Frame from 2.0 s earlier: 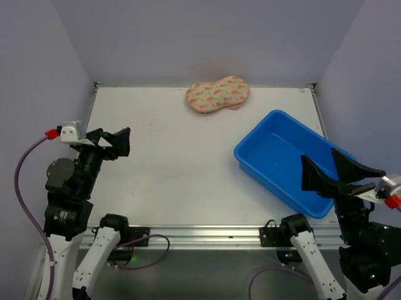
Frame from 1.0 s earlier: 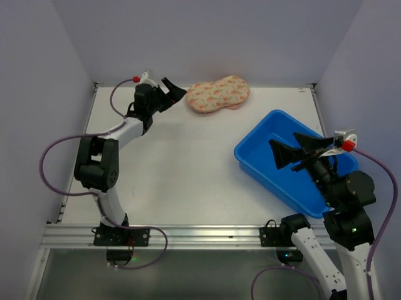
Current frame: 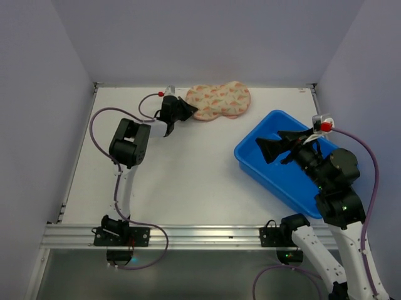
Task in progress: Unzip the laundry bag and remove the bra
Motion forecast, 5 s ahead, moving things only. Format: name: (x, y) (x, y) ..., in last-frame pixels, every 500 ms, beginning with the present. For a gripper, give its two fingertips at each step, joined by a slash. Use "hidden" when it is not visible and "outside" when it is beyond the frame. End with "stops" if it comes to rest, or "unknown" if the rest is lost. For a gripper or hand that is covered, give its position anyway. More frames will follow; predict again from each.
peach patterned laundry bag: (218, 101) (176, 130) (182, 132) (178, 138) (186, 139) (190, 140) (190, 141) (189, 142) (183, 139) (178, 139) (177, 139)
robot's left gripper: (197, 108)/(197, 108) (157, 143)/(160, 139) (168, 152)/(184, 148) (151, 136)/(169, 131) (166, 156)/(182, 153) (176, 157)/(191, 153) (174, 159)/(183, 155) (185, 159)/(185, 159) (182, 148)/(182, 148) stops
robot's right gripper: (257, 138)/(277, 132) (248, 139)/(265, 134) (242, 142)/(257, 137) (243, 146)/(259, 140) (238, 152)/(253, 145) (233, 151)/(247, 146) (217, 161)/(232, 154) (209, 164)/(224, 156) (193, 175)/(207, 165) (184, 171)/(196, 164) (179, 163)/(191, 158)

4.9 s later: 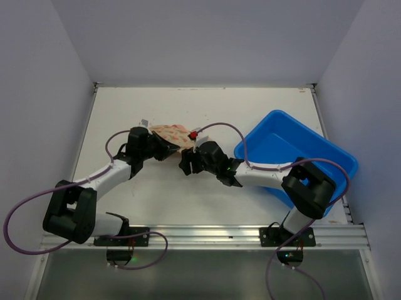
peach patterned laundry bag: (177, 139) (177, 139) (177, 139) (178, 141) (179, 140) (182, 135) (182, 134) (182, 135) (188, 137) (189, 147) (189, 155)
robot's left gripper: (179, 147)/(179, 147) (179, 148)/(179, 148) (178, 146)/(178, 146) (177, 148)/(177, 148) (171, 147)/(171, 147) (160, 145)/(173, 134) (161, 160)/(172, 148) (169, 153)/(169, 153) (162, 147)/(163, 147) (151, 142)/(163, 131) (161, 157)/(168, 149)
robot's right gripper: (180, 164)/(191, 159) (180, 158)/(189, 154) (180, 156)/(184, 153) (186, 157)/(186, 157) (202, 157)/(202, 157) (185, 166)/(185, 166) (173, 164)/(173, 164) (179, 166)/(179, 166) (198, 163)/(198, 163) (164, 165)/(164, 165) (162, 165)/(162, 165)

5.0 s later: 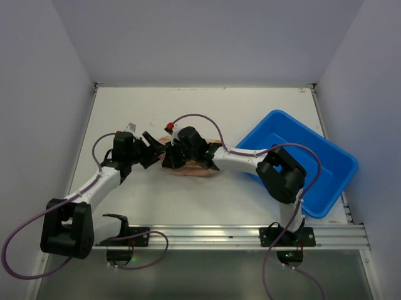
peach patterned laundry bag: (190, 156) (185, 153) (183, 143) (176, 140) (175, 139) (174, 138) (176, 142) (176, 143) stops
robot's left gripper: (160, 158)/(168, 149) (157, 152)/(157, 152) (154, 135)/(160, 129) (146, 146)/(158, 135) (167, 155)/(170, 152) (164, 152)/(164, 152) (159, 139)/(163, 136) (148, 156)/(161, 147) (149, 154)/(163, 146) (153, 140)/(167, 134) (161, 134)/(171, 132)
robot's right gripper: (162, 165)/(162, 165) (194, 164)/(194, 164) (203, 164)/(203, 164) (168, 164)/(168, 164) (168, 167)/(168, 167) (192, 167)/(192, 167) (180, 170)/(180, 170) (170, 171)/(170, 171) (178, 179)/(181, 177) (203, 168)/(218, 164) (208, 161)/(224, 156)

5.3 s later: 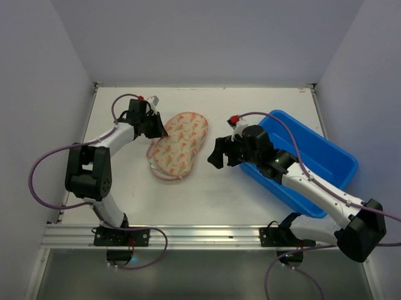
peach patterned laundry bag: (177, 146) (181, 147) (187, 149) (187, 149) (187, 149) (190, 152) (192, 155) stops
robot's left gripper: (166, 135)/(167, 134) (193, 134)/(193, 134) (212, 147)/(228, 152) (223, 151)/(237, 156) (224, 153)/(239, 158) (215, 156)/(231, 159) (212, 152)/(228, 154) (173, 137)/(193, 137) (171, 134)/(191, 135) (150, 128)/(171, 125) (126, 145)/(148, 142)
robot's right gripper: (209, 159)/(224, 154) (216, 152)/(232, 147) (233, 142)/(253, 138) (237, 141)/(258, 137) (242, 142)/(263, 138) (246, 142)/(268, 138) (244, 142)/(267, 138) (231, 147)/(252, 142) (215, 143)/(235, 141) (196, 131)/(213, 132) (189, 128)/(205, 130)

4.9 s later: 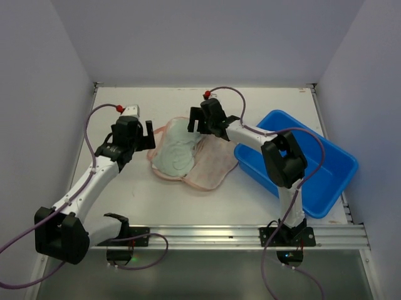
robot's right gripper: (189, 127)/(205, 128) (193, 132)/(202, 132) (197, 131)/(198, 131) (193, 124)/(193, 124) (195, 127)/(195, 127) (186, 125)/(187, 125) (191, 132)/(200, 131) (198, 129)/(208, 128) (192, 131)/(200, 130) (193, 133)/(196, 133) (189, 122)/(189, 122)

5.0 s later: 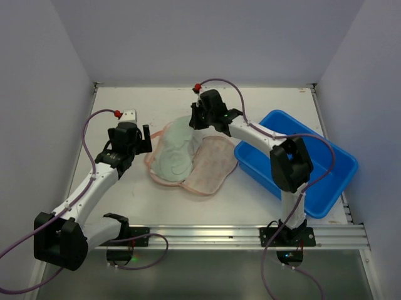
pale green bra: (177, 149) (197, 114) (263, 108) (277, 135) (270, 149) (276, 171) stops
robot's right gripper: (190, 123)/(190, 123) (202, 92)/(202, 92) (282, 81)/(282, 81) (291, 107)/(291, 107) (291, 136)/(291, 136) (293, 154)/(308, 172) (223, 128)/(241, 127) (194, 125)/(210, 121) (190, 137)/(199, 134) (192, 136)/(195, 135) (188, 126)/(189, 126)

